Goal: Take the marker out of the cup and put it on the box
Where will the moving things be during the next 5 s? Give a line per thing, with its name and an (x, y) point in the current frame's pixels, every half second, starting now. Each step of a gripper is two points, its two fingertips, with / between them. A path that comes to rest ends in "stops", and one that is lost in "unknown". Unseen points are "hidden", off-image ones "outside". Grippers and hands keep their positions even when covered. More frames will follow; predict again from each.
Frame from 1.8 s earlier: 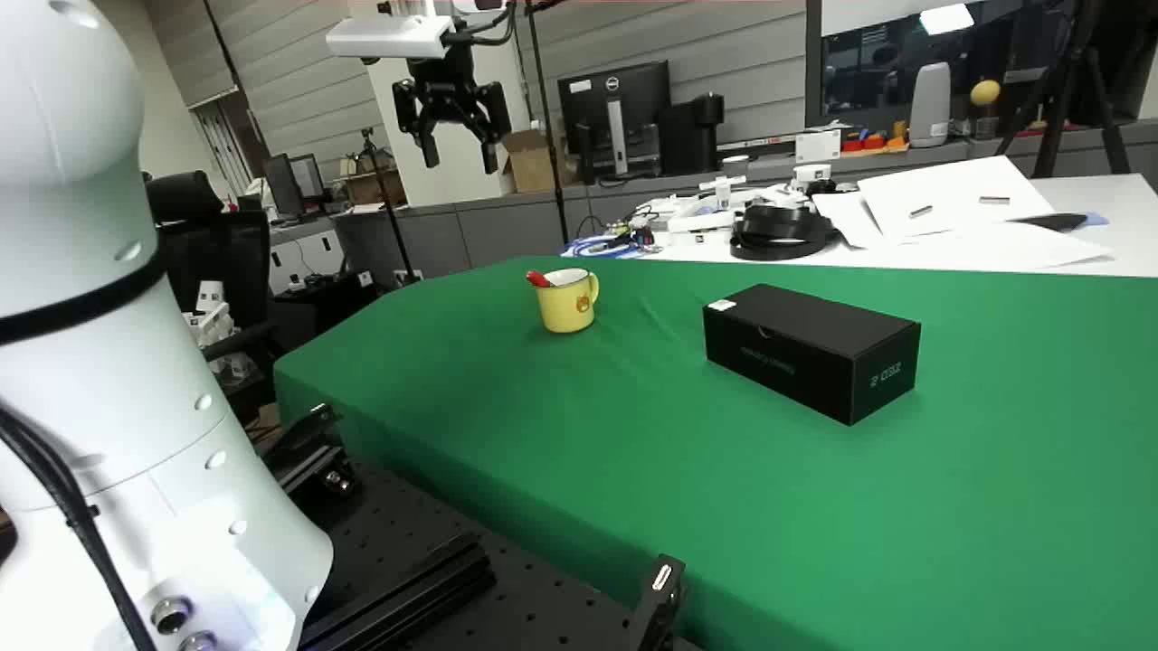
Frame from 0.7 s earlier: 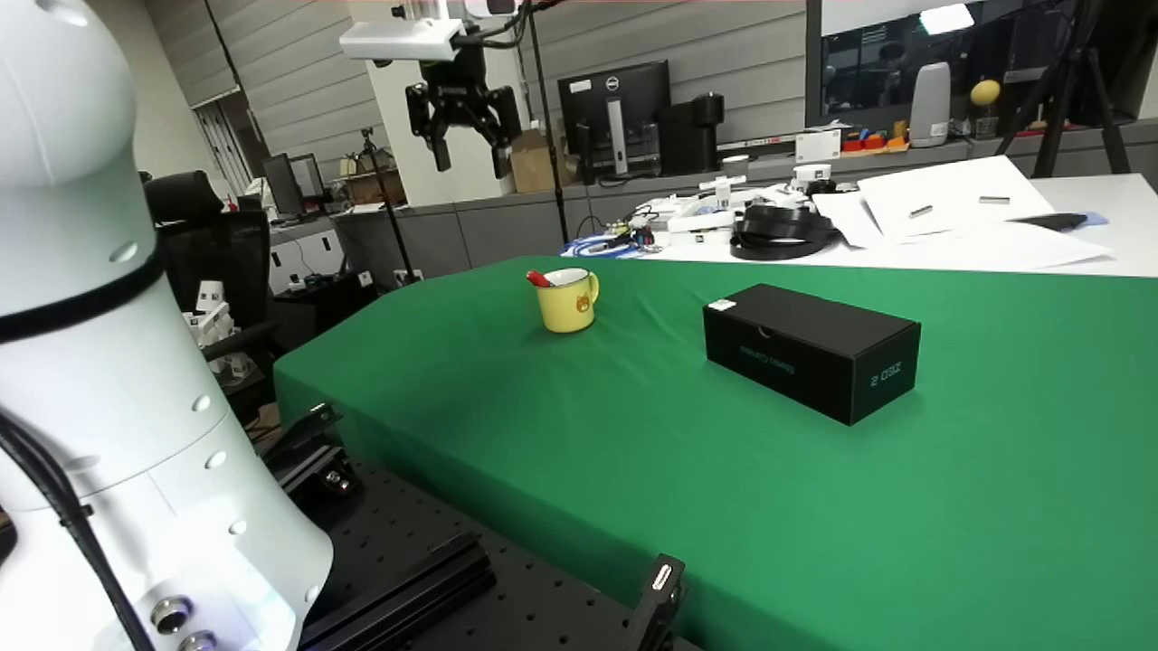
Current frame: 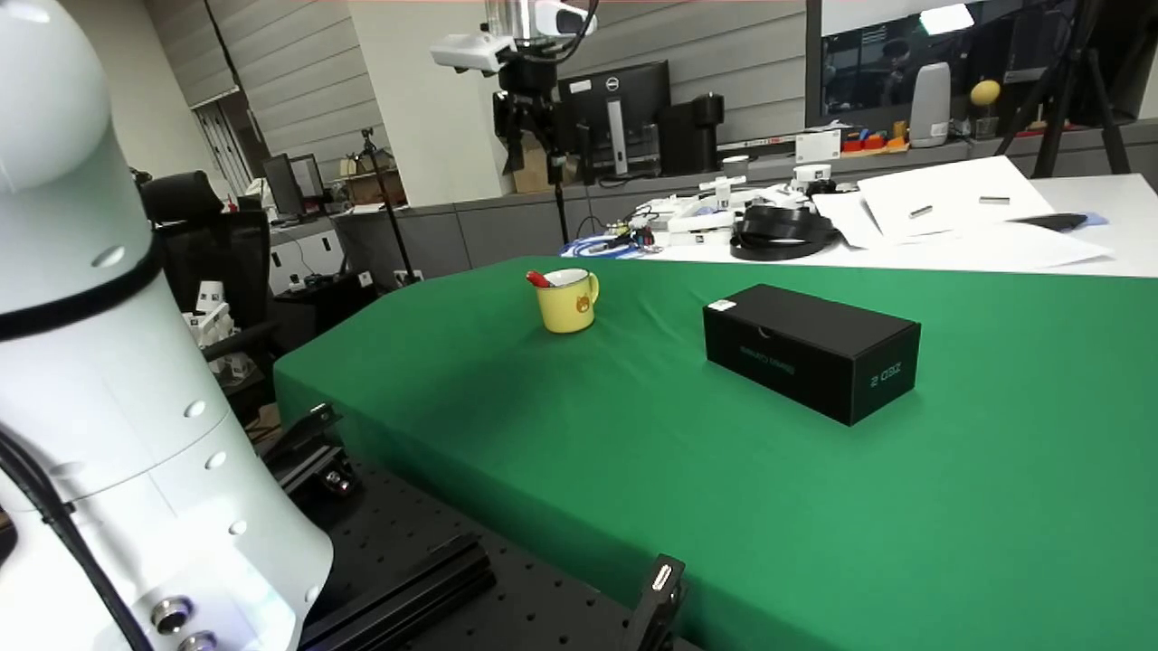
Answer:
gripper: (556, 181)/(520, 169) (552, 201)/(533, 179) (536, 223)/(524, 196) (534, 226)/(520, 198) (537, 236)/(524, 208) (547, 248)/(545, 216) (541, 263)/(545, 230) (539, 269)/(546, 238) (536, 284)/(543, 253) (531, 290)/(536, 271) (530, 285)/(532, 278)

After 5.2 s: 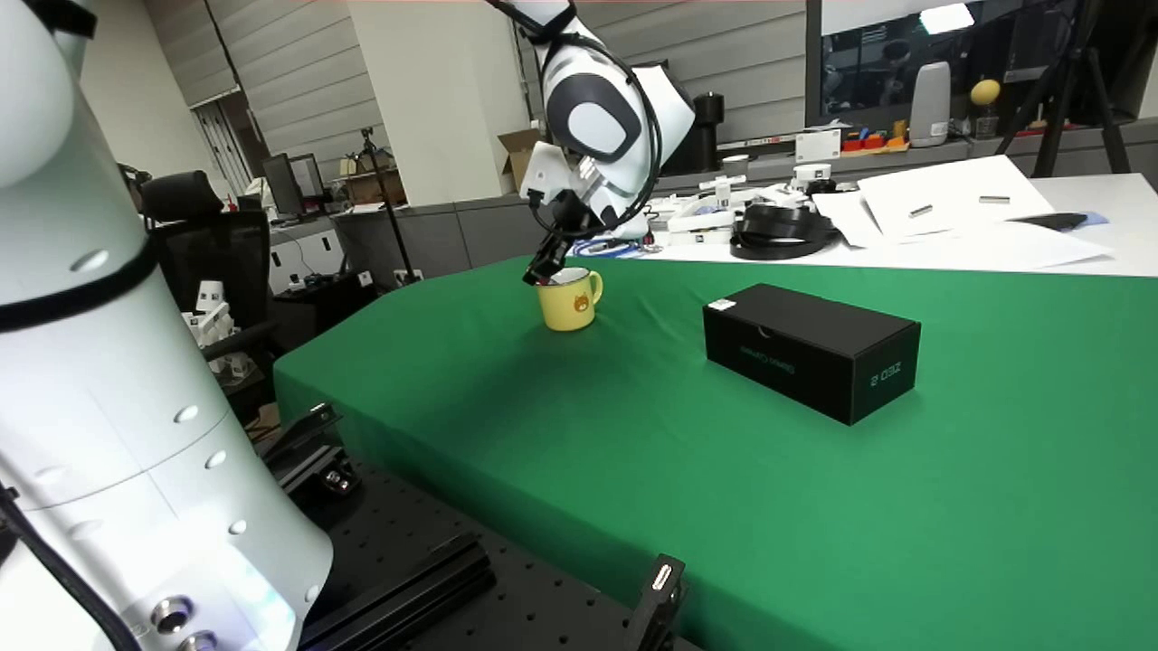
red-capped marker: (557, 291) (552, 267) (549, 237) (582, 196) (634, 185) (682, 188) (713, 188) (744, 188) (760, 201) stops
gripper: (529, 283)/(531, 276) (518, 262)/(519, 255) (514, 232)/(515, 225) (547, 192)/(549, 185) (601, 187)/(605, 179) (643, 192)/(647, 184) (675, 192)/(680, 184) (697, 194)/(701, 185) (710, 207)/(715, 199) stops

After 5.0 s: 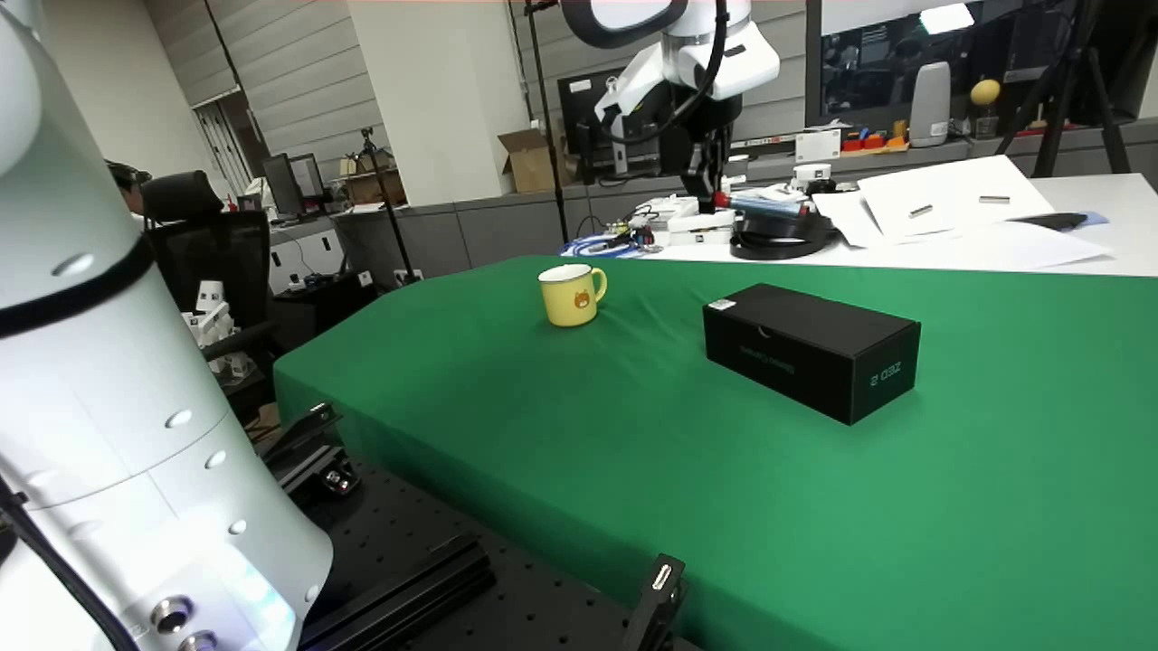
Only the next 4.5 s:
red-capped marker: (758, 204) (786, 220) (825, 244) (832, 276) (825, 288) (822, 292) (819, 296) stops
gripper: (709, 211)/(713, 202) (733, 224)/(739, 215) (770, 247)/(777, 237) (777, 275)/(786, 266) (770, 285)/(779, 276) (768, 290)/(778, 281) (765, 292)/(777, 282) (750, 297)/(784, 268) (746, 271)/(789, 231) (733, 250)/(774, 210)

